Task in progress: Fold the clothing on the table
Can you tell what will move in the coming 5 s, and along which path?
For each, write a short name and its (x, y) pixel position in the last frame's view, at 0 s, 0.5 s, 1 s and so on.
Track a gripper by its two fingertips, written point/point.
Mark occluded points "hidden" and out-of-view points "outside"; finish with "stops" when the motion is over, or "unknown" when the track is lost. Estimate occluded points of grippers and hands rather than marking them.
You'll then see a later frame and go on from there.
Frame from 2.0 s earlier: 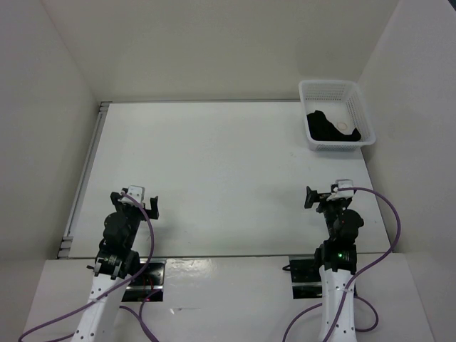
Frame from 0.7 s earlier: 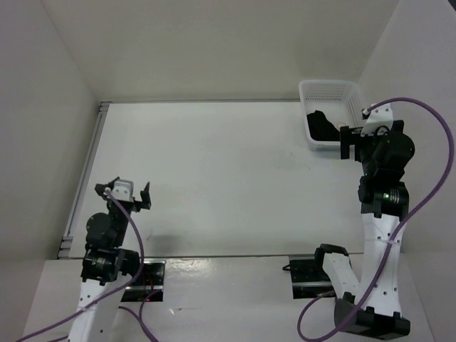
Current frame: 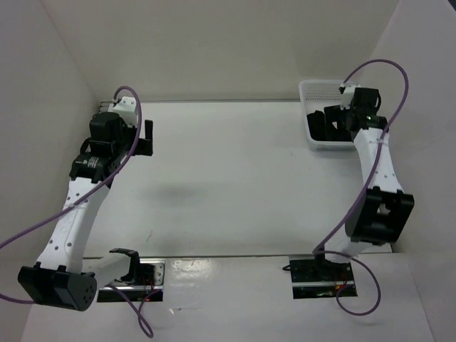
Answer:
black cloth garment: (329, 129) (329, 129) (329, 129) (304, 137) (278, 144) (252, 152) (246, 164) (242, 175) (239, 184) stops
robot's left gripper: (124, 136)/(151, 139) (135, 151)/(159, 155) (137, 154)/(161, 158) (136, 154)/(160, 158) (135, 153)/(159, 157) (134, 152)/(159, 156) (133, 152)/(158, 156) (127, 152)/(152, 155) stops
robot's right gripper: (330, 132)/(355, 129) (319, 126)/(341, 123) (318, 137)/(332, 136) (328, 130)/(328, 130) (353, 44)/(355, 44) (260, 116)/(281, 104) (237, 158)/(255, 139) (245, 213)/(253, 197) (239, 213)/(248, 196) (231, 223)/(238, 205) (228, 228)/(234, 213)

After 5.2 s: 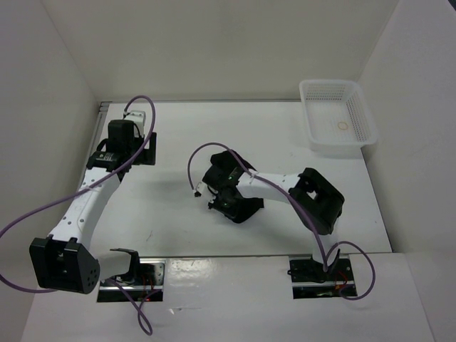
black cloth garment: (237, 187) (225, 185) (213, 183) (237, 197) (241, 195) (243, 194) (243, 194) (242, 193) (232, 161) (219, 153) (225, 214)
robot's left gripper: (125, 153)/(151, 155) (123, 152)/(149, 154) (122, 152)/(148, 153) (135, 152)/(159, 156) (191, 166)/(207, 178) (213, 152)/(226, 162) (221, 163)/(231, 170) (235, 174)/(235, 174) (205, 110)/(205, 110) (181, 138)/(181, 138) (188, 170)/(188, 170)
robot's right gripper: (230, 218)/(230, 217) (199, 193)/(199, 193) (216, 155)/(216, 155) (272, 182)/(272, 182) (281, 177)/(281, 177) (278, 175)/(278, 175) (276, 176)/(276, 176) (275, 176)/(275, 176) (278, 142)/(278, 142) (273, 147)/(273, 147) (259, 163)/(259, 163)

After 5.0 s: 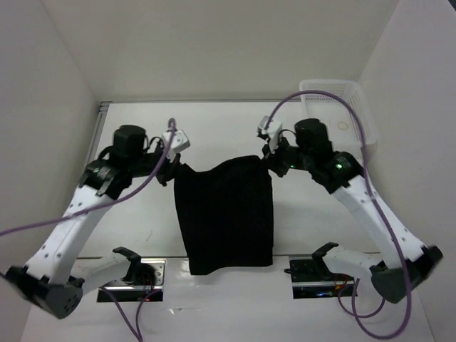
black cloth garment: (225, 214) (220, 207) (222, 200) (222, 200) (222, 200) (223, 198) (221, 192) (219, 188) stops
robot's left gripper: (187, 170)/(187, 170) (185, 163)/(185, 163) (170, 133)/(187, 139) (130, 118)/(155, 128) (138, 163)/(161, 169) (137, 164)/(160, 170) (137, 164)/(160, 169) (130, 163)/(154, 167) (131, 149)/(154, 150) (131, 151)/(153, 151) (150, 160)/(170, 161)
robot's right gripper: (260, 161)/(260, 161) (251, 170)/(251, 170) (254, 134)/(273, 120) (230, 157)/(249, 141) (234, 207)/(249, 193) (236, 205)/(252, 191) (233, 196)/(248, 181) (243, 166)/(262, 155) (296, 137)/(319, 137) (294, 144)/(316, 143) (273, 157)/(294, 151)

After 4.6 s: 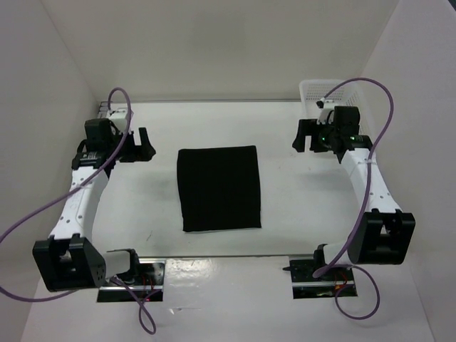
robot's left gripper: (132, 151)/(155, 151) (155, 157)/(175, 158) (170, 152)/(186, 153) (178, 153)/(189, 153) (182, 155)/(186, 155) (180, 156)/(187, 156) (178, 156)/(183, 155) (180, 156)/(180, 156) stops
robot's right gripper: (293, 145)/(314, 143) (273, 155)/(293, 149) (267, 159)/(286, 152) (265, 159)/(284, 152) (264, 158)/(283, 151) (259, 154)/(277, 147) (257, 155)/(274, 148) (254, 153)/(271, 146) (253, 154)/(267, 150) (250, 149)/(259, 146) (250, 149)/(255, 148)

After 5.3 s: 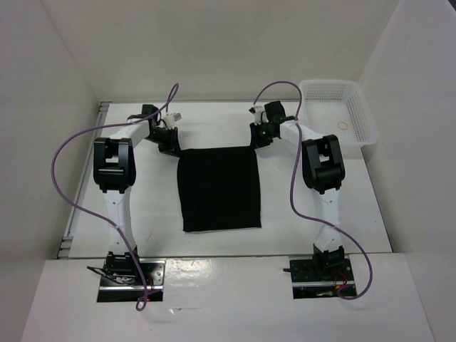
black cloth garment: (219, 188) (217, 184) (218, 181) (220, 179) (221, 179) (222, 184) (222, 190) stops
robot's left gripper: (183, 157)/(183, 157) (180, 148)/(180, 148) (182, 130)/(182, 130) (179, 144)/(179, 144) (173, 170)/(173, 170) (175, 185)/(175, 185) (160, 179)/(165, 186) (146, 162)/(165, 177) (146, 163)/(169, 173) stops
robot's right gripper: (250, 148)/(251, 148) (251, 145)/(251, 145) (254, 122)/(254, 122) (261, 136)/(261, 136) (262, 156)/(262, 156) (262, 180)/(262, 180) (259, 198)/(265, 183) (241, 201)/(249, 185) (230, 194)/(241, 179) (228, 206)/(236, 191) (230, 229)/(233, 214)

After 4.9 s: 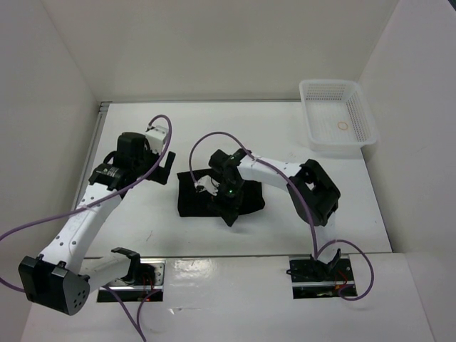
black cloth garment: (221, 192) (221, 192) (218, 193) (215, 193) (213, 193) (207, 181) (209, 177) stops
robot's left gripper: (146, 162)/(169, 172) (145, 162)/(168, 171) (138, 167)/(162, 174) (138, 168)/(162, 174) (138, 168)/(162, 174) (139, 167)/(163, 174) (155, 173)/(175, 179) (162, 187)/(173, 189) (165, 194)/(174, 195) stops
robot's right gripper: (229, 225)/(233, 210) (229, 223)/(235, 207) (226, 205)/(242, 190) (227, 202)/(243, 190) (226, 199)/(237, 181) (224, 182)/(228, 162) (228, 163)/(239, 141) (243, 155)/(258, 137) (240, 148)/(255, 134) (238, 152)/(250, 141) (231, 152)/(241, 143)

